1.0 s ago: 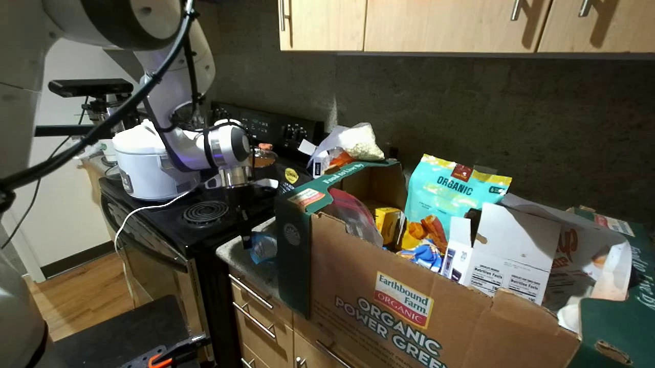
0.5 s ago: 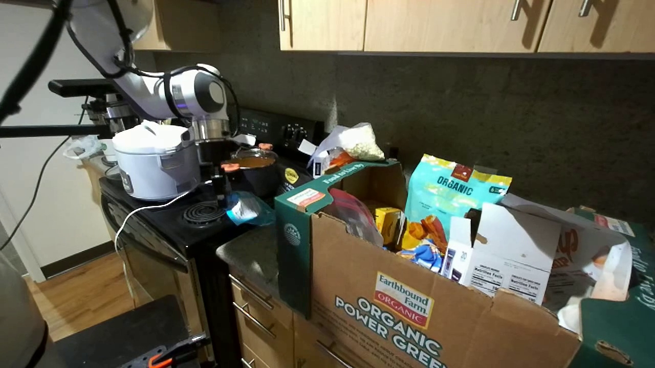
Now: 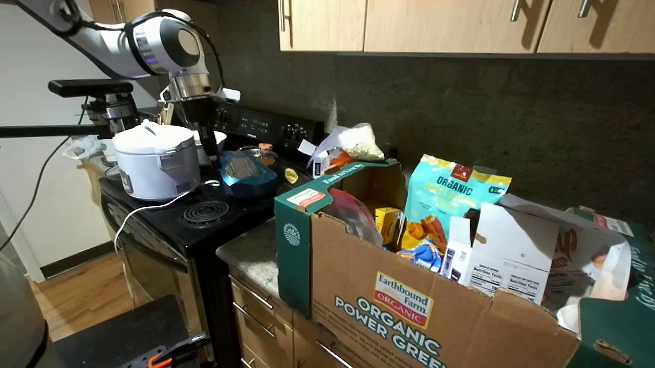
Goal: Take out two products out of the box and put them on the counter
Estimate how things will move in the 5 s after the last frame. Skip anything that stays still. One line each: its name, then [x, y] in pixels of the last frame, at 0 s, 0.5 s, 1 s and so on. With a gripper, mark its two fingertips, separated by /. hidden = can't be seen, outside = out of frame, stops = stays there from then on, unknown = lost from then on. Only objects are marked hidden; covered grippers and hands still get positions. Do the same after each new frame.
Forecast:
blue and clear plastic bag: [246, 170] [247, 155] [258, 138] [278, 134] [292, 143] [298, 147] [300, 144] [305, 140] [308, 142] [304, 146] [299, 151]
gripper: [218, 168]/[218, 168] [223, 153]/[223, 153] [235, 136]/[235, 136] [256, 132]/[256, 132] [270, 143]/[270, 143] [277, 151]/[277, 151] [279, 147]/[279, 147] [286, 138]/[286, 138] [290, 139]/[291, 142] [284, 135]/[287, 144] [257, 122]/[257, 133]

